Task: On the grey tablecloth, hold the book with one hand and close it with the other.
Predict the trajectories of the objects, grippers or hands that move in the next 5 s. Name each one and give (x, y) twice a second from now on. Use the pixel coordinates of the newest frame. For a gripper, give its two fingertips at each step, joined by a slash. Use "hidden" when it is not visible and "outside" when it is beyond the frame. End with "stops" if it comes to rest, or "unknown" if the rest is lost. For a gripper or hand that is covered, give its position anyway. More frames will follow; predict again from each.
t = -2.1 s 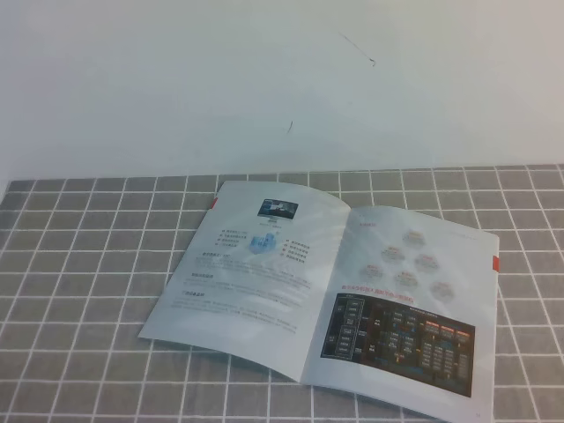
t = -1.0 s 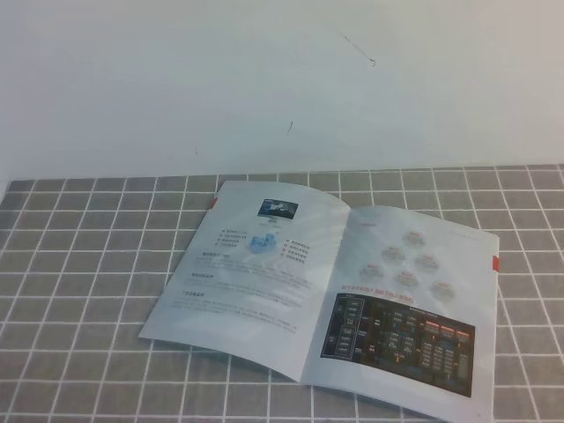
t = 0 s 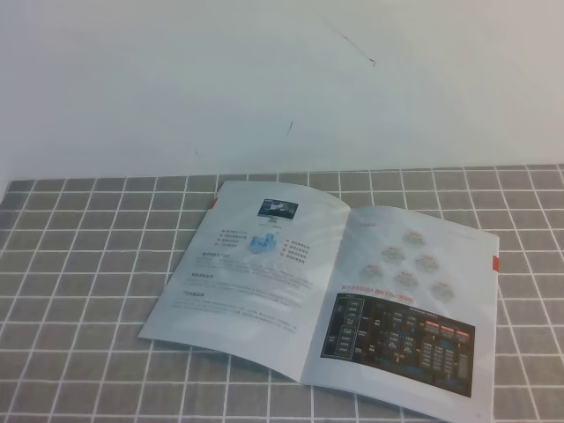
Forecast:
left gripper: outside outside outside outside outside outside outside outside outside (186, 233)/(182, 243) (189, 250)/(186, 260)
right gripper: outside outside outside outside outside outside outside outside outside (446, 309)/(453, 323) (442, 322)/(449, 334)

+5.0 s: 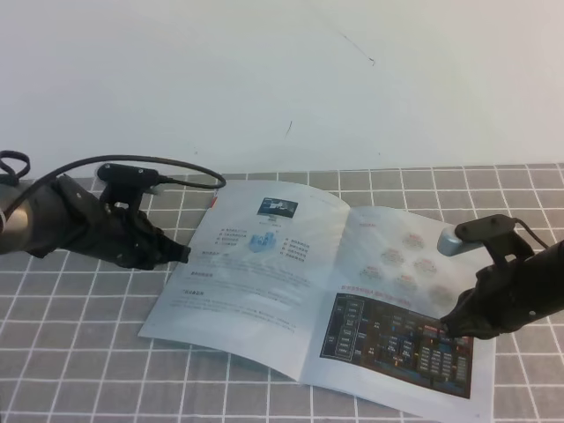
white brochure book: (328, 295) (337, 293) (371, 294) (392, 297) (393, 302) (394, 307) stops
left gripper: (189, 250)/(186, 260) (210, 242)/(208, 254) (296, 225)/(295, 236) (347, 214)/(347, 226) outside outside outside outside outside outside outside

